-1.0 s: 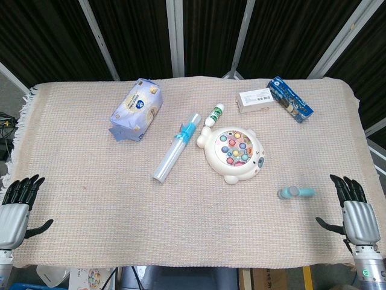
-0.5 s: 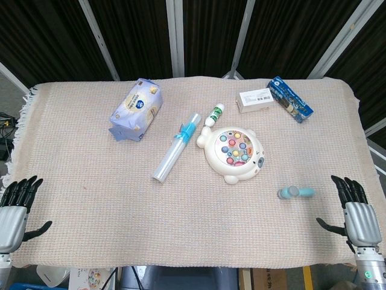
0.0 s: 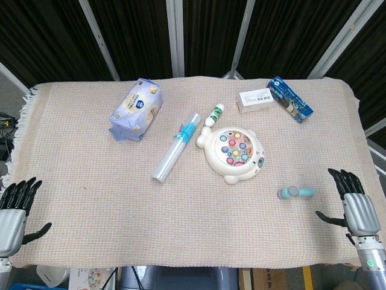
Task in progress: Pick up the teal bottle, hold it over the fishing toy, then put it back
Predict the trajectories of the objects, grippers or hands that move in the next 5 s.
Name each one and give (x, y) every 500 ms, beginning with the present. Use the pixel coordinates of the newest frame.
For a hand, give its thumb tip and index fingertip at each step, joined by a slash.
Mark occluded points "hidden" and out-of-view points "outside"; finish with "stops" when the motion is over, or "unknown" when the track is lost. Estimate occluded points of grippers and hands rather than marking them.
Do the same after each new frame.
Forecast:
teal bottle-like toy hammer: (296, 193) (296, 193) (296, 193) (295, 192) (295, 192) (296, 192) (295, 191) (295, 189) (289, 176) (269, 158) (258, 151)
left robot hand: (51, 224)/(42, 181) (53, 223)/(45, 180) (53, 223)/(45, 180) (53, 222)/(46, 179) (54, 221)/(47, 179) (55, 221)/(47, 178) (54, 221)/(46, 179) (53, 221)/(45, 179) (54, 220)/(46, 178) (56, 219)/(49, 177) (57, 218)/(50, 176)
right robot hand: (316, 212)/(329, 169) (300, 210)/(299, 176) (293, 201)/(289, 183) (290, 197)/(286, 185) (293, 196)/(288, 186) (295, 196)/(290, 186) (294, 195)/(290, 186) (294, 193)/(291, 184) (289, 181)/(285, 171) (270, 163)/(265, 152) (259, 155)/(253, 144)

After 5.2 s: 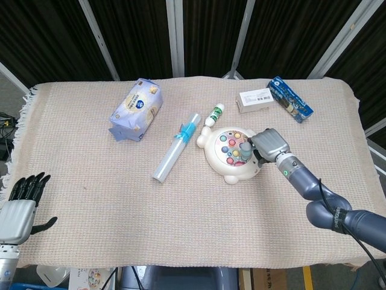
teal bottle-like toy hammer: (254, 148) (252, 150) (255, 151) (256, 151) (272, 156) (287, 171) (291, 178) (292, 183) (292, 179) stops
right robot hand: (255, 152)/(249, 141) (253, 155)/(247, 143) (256, 156)/(250, 144) (257, 156)/(250, 144) (273, 161)/(268, 149) (287, 175)/(283, 165) (292, 184)/(286, 169) (295, 191)/(286, 170) (294, 184)/(285, 161) (292, 182)/(285, 158) (292, 183)/(285, 149)

